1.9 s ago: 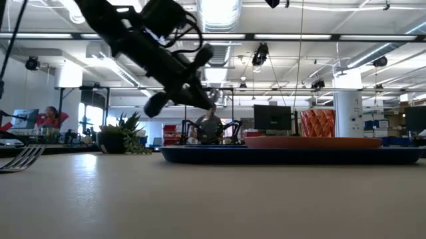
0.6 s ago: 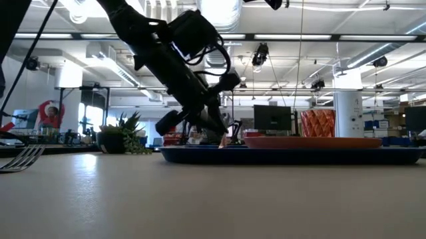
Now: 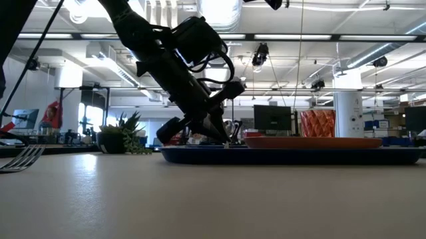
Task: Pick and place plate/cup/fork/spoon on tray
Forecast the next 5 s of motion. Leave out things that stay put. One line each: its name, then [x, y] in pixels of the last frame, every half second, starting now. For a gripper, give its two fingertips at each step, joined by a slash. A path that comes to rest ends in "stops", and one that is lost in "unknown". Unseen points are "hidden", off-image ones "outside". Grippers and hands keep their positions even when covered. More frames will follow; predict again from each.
metal spoon with orange handle: [228, 136] [227, 140] [226, 145] stops
robot's left gripper: [225, 135]/[225, 135] [228, 133]/[230, 131] [233, 127]/[237, 123] [176, 78]/[176, 77] [97, 66]/[97, 66] [1, 75]/[2, 75] outside outside outside outside outside
robot's right gripper: [243, 1]/[243, 5] [243, 1]/[243, 5] [244, 2]/[244, 6] [247, 6]/[247, 9] [246, 5]/[247, 9] [245, 4]/[246, 8] [245, 4]/[245, 8] [246, 10]/[246, 13] stops

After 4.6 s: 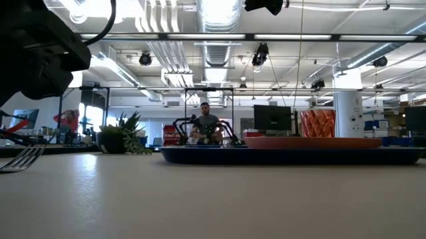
metal fork with orange handle: [17, 163] [17, 163] [17, 163] [44, 151] [77, 137] [160, 113] [199, 114] [212, 131] [210, 134] [209, 137] [202, 143]
robot's left gripper: outside outside outside outside [79, 123]/[79, 123] [163, 104]/[163, 104] [198, 108]/[198, 108] [215, 145]/[215, 145] [215, 132]/[215, 132] [208, 130]/[209, 130] [203, 141]/[203, 141]
robot's right gripper: [245, 11]/[244, 14] [245, 11]/[244, 14] [245, 11]/[244, 14] [245, 11]/[244, 14] [245, 11]/[245, 14] [245, 11]/[245, 14] [245, 11]/[245, 14] [245, 12]/[245, 15] [248, 15]/[248, 18] [252, 18]/[251, 21] [253, 19]/[253, 23]

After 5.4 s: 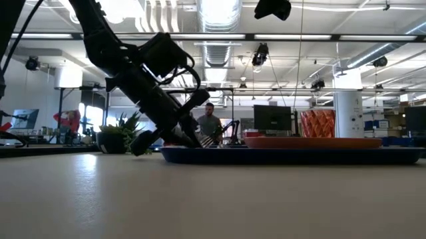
metal fork with orange handle: [199, 145] [200, 145] [204, 148] [207, 148] stops
robot's left gripper: [200, 143]/[200, 143] [199, 144]/[199, 144] [198, 146]/[202, 143] [200, 119]/[207, 112] [186, 35]/[189, 26] outside outside stops
robot's right gripper: [253, 20]/[253, 23] [253, 19]/[253, 23] [253, 19]/[253, 23] [253, 20]/[253, 23] [255, 29]/[255, 32] [264, 68]/[264, 68] [226, 92]/[226, 92] [218, 129]/[218, 129] [216, 136]/[216, 136] [223, 141]/[223, 141] [223, 141]/[223, 141]

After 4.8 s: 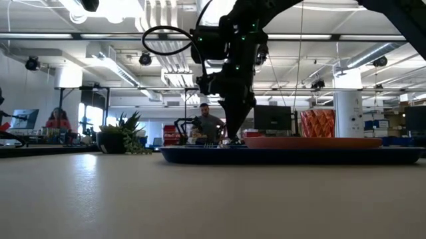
orange plate: [313, 143] [313, 143] [313, 143] [321, 143] stops
robot's right gripper: [223, 141]/[223, 141] [223, 141]/[223, 141] [224, 141]/[224, 141] [235, 152]/[235, 152] [224, 151]/[224, 151] [223, 151]/[223, 150] [226, 163]/[226, 163] [215, 158]/[215, 158] [216, 158]/[216, 158] [210, 158]/[211, 158] [209, 149]/[209, 149]

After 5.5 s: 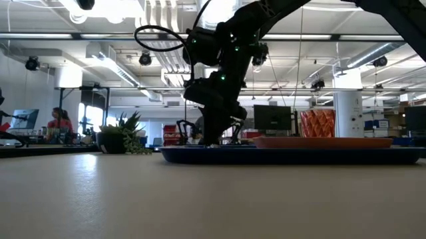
metal spoon with orange handle: [216, 147] hidden hidden hidden hidden hidden hidden hidden [203, 147] hidden hidden
orange plate: [323, 143] [323, 143] [320, 143] [318, 143] [316, 143] [314, 143] stops
blue tray: [292, 155] [292, 155] [290, 155] [287, 155] [285, 155] [283, 155] stops
robot's right gripper: [200, 146]/[200, 146] [199, 156]/[199, 156] [196, 160]/[196, 160] [194, 159]/[194, 159] [187, 155]/[187, 155] [182, 150]/[182, 150] [189, 153]/[189, 153] [190, 152]/[190, 152] [184, 149]/[184, 149] [181, 147]/[181, 147] [186, 152]/[186, 152]

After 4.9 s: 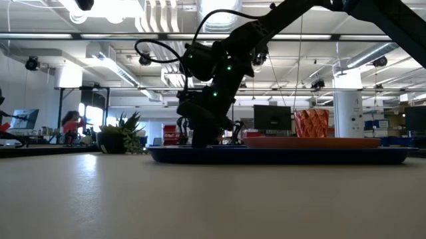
orange plate: [311, 143] [311, 143] [311, 143] [311, 143] [311, 143] [311, 143] [311, 143] [311, 143] [311, 143] [311, 143] [303, 143]
robot's right gripper: [188, 153]/[188, 153] [181, 150]/[181, 150] [193, 144]/[193, 144] [202, 148]/[203, 148] [202, 151]/[202, 151] [201, 154]/[201, 154] [198, 152]/[198, 152] [201, 154]/[201, 154] [194, 152]/[194, 152] [203, 143]/[204, 143] [237, 137]/[237, 137]

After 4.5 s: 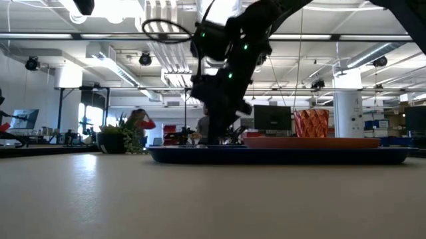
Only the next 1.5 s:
orange plate: [311, 143] [303, 143] [294, 143] [287, 143]
robot's right gripper: [203, 143]/[204, 143] [237, 137]/[237, 137] [232, 152]/[232, 152] [217, 141]/[217, 141]

